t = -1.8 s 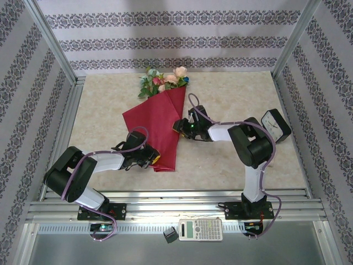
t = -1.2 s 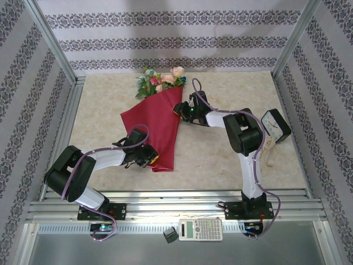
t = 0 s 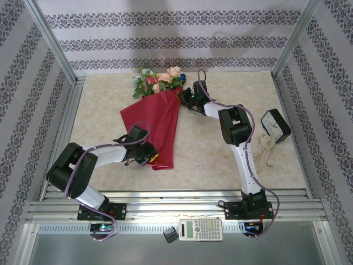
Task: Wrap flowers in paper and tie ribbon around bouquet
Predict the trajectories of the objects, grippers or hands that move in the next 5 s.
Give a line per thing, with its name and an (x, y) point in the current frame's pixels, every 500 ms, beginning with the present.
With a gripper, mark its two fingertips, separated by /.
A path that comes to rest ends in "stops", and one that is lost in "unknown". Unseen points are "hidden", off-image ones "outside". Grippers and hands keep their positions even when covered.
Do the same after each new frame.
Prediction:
flower bouquet in red paper: (157, 116) (156, 116) (156, 116) (164, 118) stops
cream ribbon: (263, 153) (263, 153) (263, 153) (263, 153) (262, 155) (261, 156) (253, 155) (235, 150) (216, 144) (200, 142) (191, 144)
robot's left gripper: (155, 158)/(156, 156) (155, 157)/(157, 155) (155, 157)/(158, 154) (147, 155)/(153, 150) (149, 156)/(155, 151) (148, 146)/(155, 139) (148, 144)/(156, 137) (148, 145)/(156, 137) (134, 134)/(142, 123) (93, 128)/(99, 112) (146, 139)/(154, 127)
robot's right gripper: (178, 95)/(178, 96) (184, 113)/(189, 120) (173, 139)/(177, 143) (184, 141)/(184, 141) (225, 131)/(231, 138) (247, 157)/(253, 163) (249, 150)/(254, 154) (250, 145)/(250, 145) (195, 106)/(195, 106) (128, 129)/(135, 130) (199, 123)/(205, 128)

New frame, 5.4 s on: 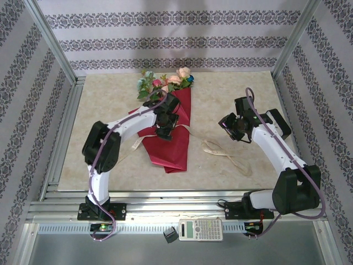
cream ribbon: (191, 144) (191, 143) (169, 134) (164, 133) (163, 135) (167, 135) (170, 136) (169, 136) (168, 139) (167, 151) (165, 163)
robot's left gripper: (170, 137)/(175, 124) (180, 124)/(180, 124) (128, 109)/(128, 109) (122, 121)/(122, 121) (122, 122)/(122, 121) (115, 129)/(115, 128) (124, 139)/(127, 128) (138, 146)/(139, 134) (138, 146)/(138, 145) (139, 151)/(139, 150) (135, 169)/(135, 169)
robot's right gripper: (221, 125)/(227, 132) (218, 128)/(223, 134) (203, 130)/(209, 135) (206, 136)/(211, 142) (206, 145)/(206, 145) (229, 125)/(231, 126) (219, 122)/(227, 127) (194, 125)/(200, 133) (194, 130)/(194, 130) (192, 150)/(192, 150) (191, 161)/(198, 165)

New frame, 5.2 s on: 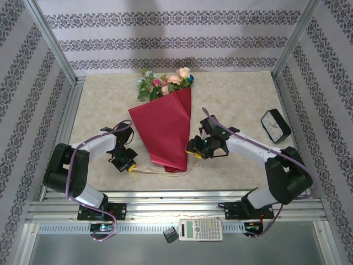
cream ribbon: (165, 167) (165, 167) (165, 166) (165, 166) (164, 155) (161, 142) (161, 141) (161, 141) (160, 140) (156, 137) (156, 135)
robot's left gripper: (132, 169)/(132, 169) (132, 169)/(132, 169) (133, 165)/(133, 165) (134, 165)/(134, 165) (131, 139)/(131, 139) (125, 128)/(127, 124) (110, 136)/(115, 125) (113, 145)/(119, 136) (115, 143)/(120, 134) (115, 143)/(120, 134) (124, 140)/(128, 129)
robot's right gripper: (188, 151)/(194, 155) (182, 154)/(188, 158) (177, 152)/(182, 156) (177, 148)/(178, 148) (176, 141)/(176, 141) (178, 148)/(183, 153) (220, 135)/(228, 144) (211, 134)/(218, 143) (203, 131)/(204, 132) (203, 108)/(203, 108) (204, 113)/(204, 113)

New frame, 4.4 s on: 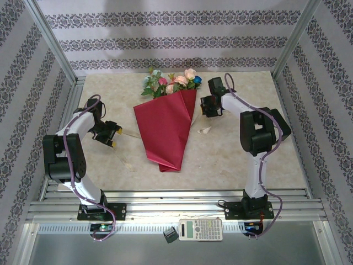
cream ribbon: (156, 137) (156, 135) (156, 135) (156, 135) (154, 132) (152, 129) (152, 128) (152, 129) (154, 127) (163, 118) (170, 114)
robot's left gripper: (115, 143)/(120, 134) (118, 144)/(123, 133) (134, 140)/(136, 131) (134, 137)/(134, 137) (131, 126)/(131, 126) (128, 118)/(128, 118) (116, 131)/(120, 121) (119, 158)/(124, 150) (122, 152)/(122, 152) (136, 107)/(136, 107) (188, 74)/(188, 74)
robot's right gripper: (203, 111)/(203, 111) (204, 113)/(204, 113) (204, 116)/(204, 116) (205, 116)/(205, 117) (205, 111)/(205, 112) (204, 109)/(204, 109) (207, 104)/(211, 112) (205, 111)/(211, 117) (204, 117)/(210, 123) (210, 116)/(216, 121) (216, 120)/(222, 126)

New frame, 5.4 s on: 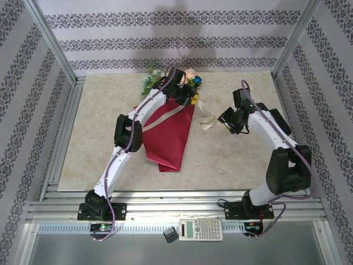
cream ribbon: (174, 118) (174, 117) (174, 117) (174, 117) (174, 117) (174, 117) (175, 117) (177, 120) (181, 122) stops
robot's left gripper: (195, 99)/(197, 97) (175, 101)/(184, 87) (147, 129)/(151, 117) (148, 125)/(152, 113) (149, 126)/(152, 112) (149, 125)/(153, 112) (149, 122)/(153, 109) (148, 120)/(152, 107) (149, 117)/(152, 104) (151, 118)/(154, 105) (152, 120)/(156, 107)
robot's right gripper: (221, 122)/(227, 128) (230, 112)/(235, 118) (218, 112)/(223, 116) (221, 116)/(221, 116) (229, 120)/(229, 121) (223, 112)/(228, 117) (221, 115)/(224, 117) (220, 124)/(223, 127) (226, 149)/(229, 151) (221, 144)/(227, 152) (222, 145)/(225, 151)

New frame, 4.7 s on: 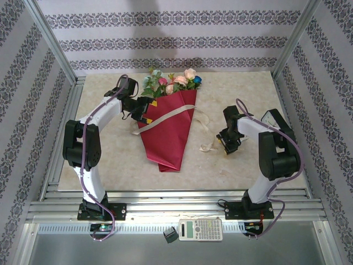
cream ribbon: (181, 123) (182, 123) (181, 122) (175, 120) (168, 117) (168, 115) (167, 113) (168, 113) (170, 118) stops
robot's left gripper: (151, 119)/(155, 106) (152, 120)/(156, 107) (148, 129)/(153, 116) (144, 134)/(147, 122) (144, 129)/(144, 127) (149, 120)/(149, 120) (158, 118)/(158, 117) (159, 121)/(159, 121) (156, 115)/(156, 115) (153, 114)/(153, 114) (152, 110)/(158, 104)
robot's right gripper: (221, 143)/(226, 151) (222, 145)/(223, 147) (225, 136)/(225, 136) (216, 125)/(216, 125) (192, 114)/(193, 114) (166, 94)/(166, 94) (165, 75)/(165, 76) (153, 99)/(153, 100) (158, 121)/(158, 121) (160, 116)/(166, 118) (187, 105)/(192, 107)

